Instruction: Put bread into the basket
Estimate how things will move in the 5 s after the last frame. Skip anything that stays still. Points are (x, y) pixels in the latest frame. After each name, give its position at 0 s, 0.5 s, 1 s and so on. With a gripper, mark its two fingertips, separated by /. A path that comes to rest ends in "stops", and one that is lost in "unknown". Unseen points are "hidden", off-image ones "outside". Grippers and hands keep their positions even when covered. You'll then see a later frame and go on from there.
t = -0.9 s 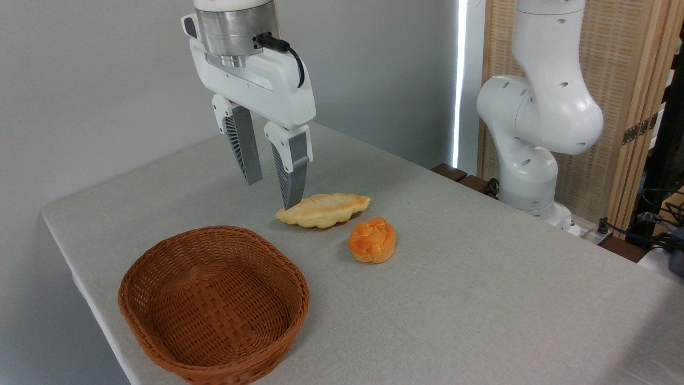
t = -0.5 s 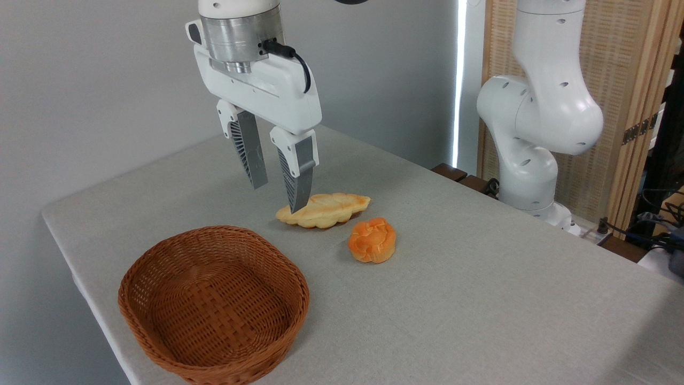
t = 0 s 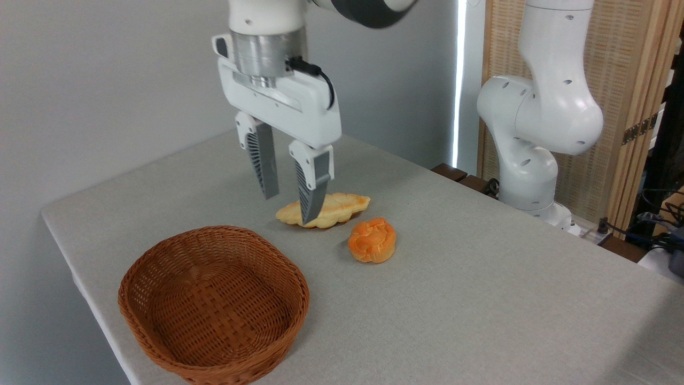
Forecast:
round orange bread roll: (372, 241) (372, 241) (372, 241) (372, 241) (372, 241) (372, 241) (373, 241) (373, 241) (347, 227) (300, 227) (249, 244)
white gripper with gray fingers: (271, 197)/(309, 221) (301, 206)/(331, 235) (325, 209)/(354, 238) (349, 219)/(374, 248) (362, 226)/(385, 253) (366, 228)/(387, 253) (366, 229)/(385, 250) (367, 230)/(384, 249) (342, 215)/(358, 233) (296, 215)/(311, 233) (245, 232)/(261, 250)

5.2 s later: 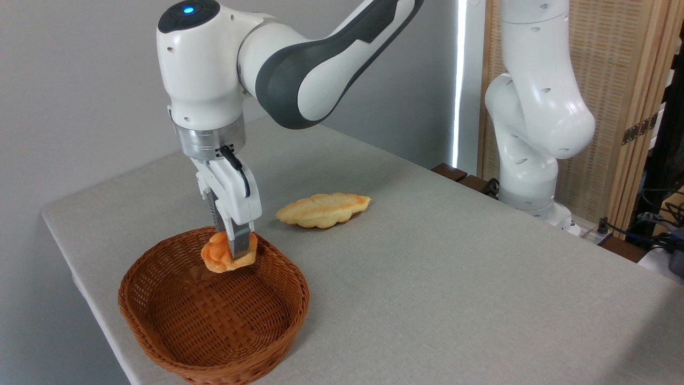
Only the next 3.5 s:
round orange bread roll: (229, 251) (219, 246) (223, 258) (228, 277) stops
white gripper with gray fingers: (224, 238)/(240, 257) (215, 234)/(231, 252) (213, 231)/(232, 256) (203, 219)/(228, 253) (203, 204)/(233, 238) (230, 194)/(264, 222) (242, 197)/(279, 220) (254, 202)/(295, 225)

